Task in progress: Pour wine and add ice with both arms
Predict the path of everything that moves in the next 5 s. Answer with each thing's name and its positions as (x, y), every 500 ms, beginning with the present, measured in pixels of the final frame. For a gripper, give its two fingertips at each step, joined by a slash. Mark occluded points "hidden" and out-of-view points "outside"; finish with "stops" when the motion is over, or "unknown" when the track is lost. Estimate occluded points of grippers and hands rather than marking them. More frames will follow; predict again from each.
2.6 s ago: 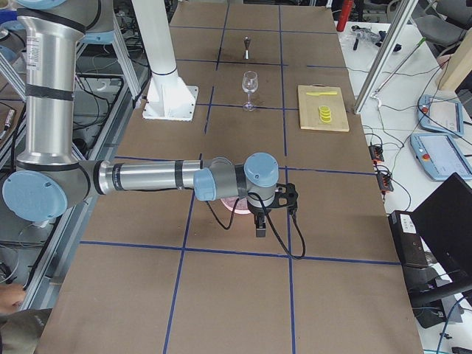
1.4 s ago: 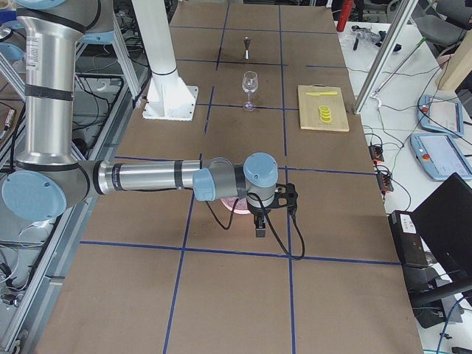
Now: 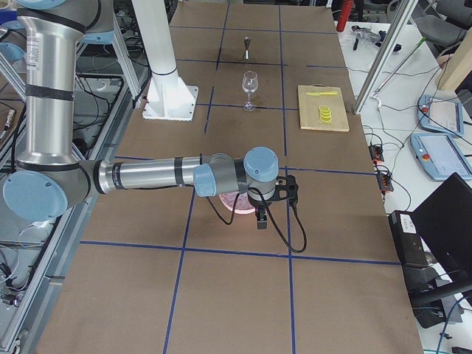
robot's left gripper: outside (271, 7)/(267, 12) (260, 22)/(256, 27) (250, 30)/(245, 34) (246, 37)/(241, 42) (244, 42)/(239, 48) (246, 43)/(242, 50) (248, 45)/(246, 53) (250, 46)/(248, 54) (250, 49)/(249, 55) (251, 51)/(251, 54)
robot's right gripper: (259, 199)/(261, 223) (259, 193)/(262, 218) (260, 192)/(262, 216) (260, 191)/(263, 215) (260, 188)/(263, 212) (261, 185)/(264, 210) (261, 184)/(265, 209) stops

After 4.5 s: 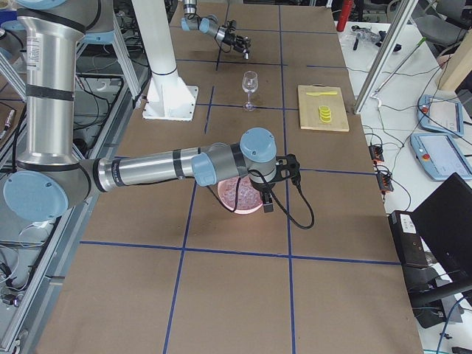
steel jigger: (247, 48) (247, 46) (247, 45) (247, 45) (247, 50) (248, 55) (248, 59) (249, 61) (250, 62) stops
robot's left gripper: (250, 49)/(249, 55) (251, 52)/(251, 54) (251, 51)/(251, 53) (252, 49)/(251, 50) (252, 54)/(251, 56) (253, 58)/(251, 61) (253, 63)/(252, 66) (256, 67)/(254, 71) (258, 68)/(256, 72) (260, 67)/(258, 71) (262, 67)/(260, 70)

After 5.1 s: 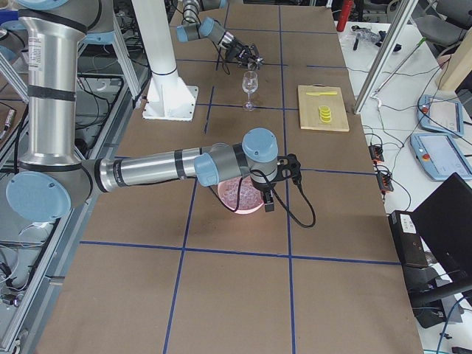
steel jigger: (252, 63) (254, 63) (255, 60) (255, 57) (255, 53) (254, 49) (253, 45) (253, 43) (252, 42) stops
robot's left gripper: (262, 66)/(260, 69) (263, 66)/(260, 68) (263, 66)/(260, 68) (263, 62)/(261, 64) (262, 59)/(260, 62) (260, 54)/(258, 57) (258, 50)/(257, 53) (256, 50)/(255, 51) (256, 47)/(256, 48) (254, 47)/(253, 49) (252, 49)/(252, 50)

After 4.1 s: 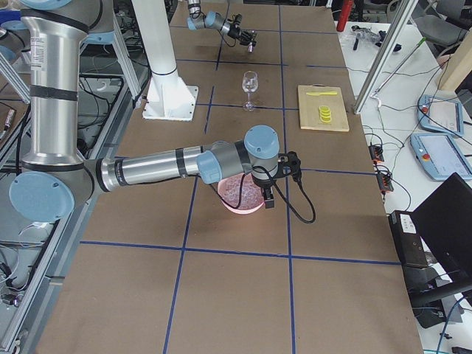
robot's left gripper: (256, 46)/(255, 48) (253, 48)/(253, 50) (252, 49)/(251, 51) (252, 49)/(251, 51) (251, 48)/(250, 52) (249, 46)/(245, 54) (246, 45)/(242, 52) (240, 41)/(235, 48) (240, 36)/(233, 43) (245, 28)/(238, 34) (251, 20)/(246, 25)
robot's right gripper: (263, 180)/(268, 203) (263, 180)/(268, 203) (263, 179)/(268, 203) (263, 179)/(268, 203) (263, 180)/(268, 203) (263, 180)/(268, 203) (263, 180)/(268, 203) (263, 178)/(268, 201) (261, 169)/(262, 192) (251, 176)/(250, 196) (249, 177)/(245, 196)

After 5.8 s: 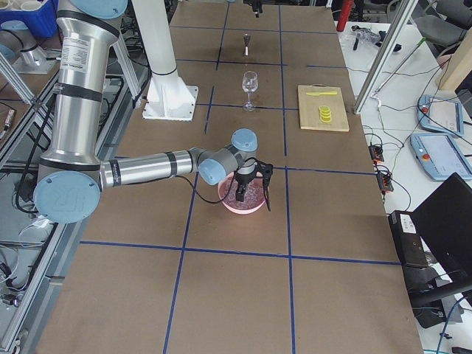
clear ice cube: (240, 201) (242, 188) (244, 174) (251, 133) (254, 97) (252, 76) (249, 73) hidden hidden hidden hidden
robot's left gripper: (261, 17)/(257, 21) (261, 16)/(258, 20) (261, 16)/(258, 20) (262, 15)/(258, 19) (262, 15)/(258, 19) (262, 15)/(258, 19) (262, 15)/(258, 19) (262, 15)/(259, 19) (263, 15)/(260, 19) (266, 12)/(262, 18) (269, 6)/(265, 13)
robot's right gripper: (246, 184)/(241, 201) (244, 190)/(242, 196) (248, 170)/(246, 175) (261, 127)/(259, 132) (257, 88)/(255, 93) (256, 70)/(254, 74) (253, 68)/(251, 73) (255, 63)/(249, 78) (265, 77)/(258, 93) (272, 113)/(268, 131) (271, 144)/(272, 163)

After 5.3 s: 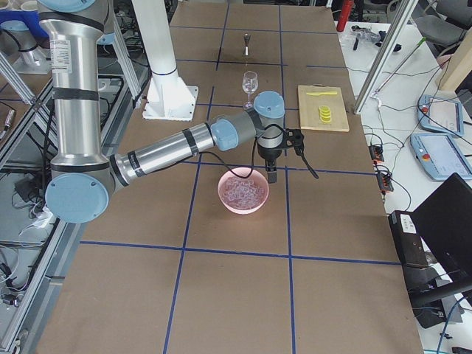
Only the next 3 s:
robot's left gripper: outside/(274, 2) outside outside outside/(268, 1) outside/(266, 2) outside/(261, 4) outside/(262, 3)
robot's right gripper: (268, 162)/(271, 182) (267, 180)/(271, 202) (267, 186)/(272, 209) (269, 196)/(273, 219) (267, 205)/(270, 229) stops

